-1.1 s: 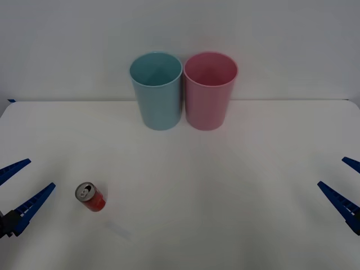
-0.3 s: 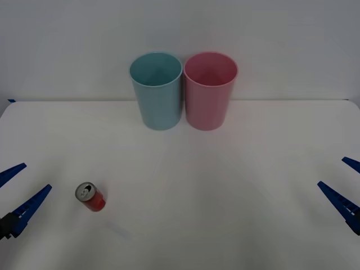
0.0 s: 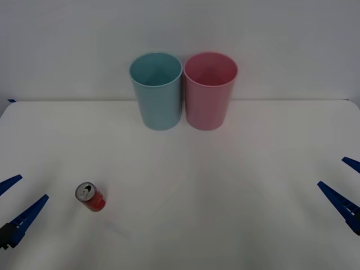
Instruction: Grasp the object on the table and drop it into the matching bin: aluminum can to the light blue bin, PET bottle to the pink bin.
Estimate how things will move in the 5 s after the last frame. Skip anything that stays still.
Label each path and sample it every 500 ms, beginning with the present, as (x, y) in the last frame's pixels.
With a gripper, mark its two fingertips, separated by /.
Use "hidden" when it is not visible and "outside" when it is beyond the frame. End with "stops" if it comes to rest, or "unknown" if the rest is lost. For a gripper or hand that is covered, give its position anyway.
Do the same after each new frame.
red aluminum can: (91, 197) (91, 197) (91, 197) (91, 197) (91, 197) (91, 197) (91, 197) (91, 197) (89, 193) (75, 186) (59, 158)
left gripper: (21, 176)/(47, 196) (24, 195)/(52, 215) (33, 205)/(61, 226) (45, 203)/(73, 224) (60, 195)/(88, 216) (75, 187)/(102, 207) (86, 183)/(110, 199) (94, 181)/(110, 193) (89, 182)/(102, 190) (76, 176)/(90, 183) (59, 147)/(75, 154)

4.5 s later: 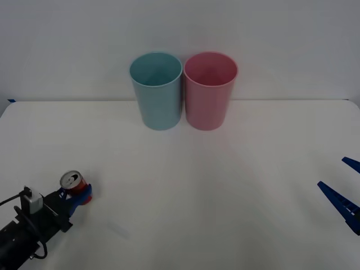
red aluminum can: (76, 188) (60, 159) (43, 131) (55, 90) (79, 57) (110, 40) (130, 33) (141, 34) hidden hidden hidden
left gripper: (77, 178)/(91, 185) (60, 149)/(76, 156) (43, 120)/(61, 127) (56, 80)/(73, 86) (80, 49)/(96, 54) (110, 34)/(125, 39) (129, 26)/(144, 31) (138, 22)/(156, 28) (136, 21)/(161, 29) (116, 33)/(144, 44) (74, 62)/(102, 77)

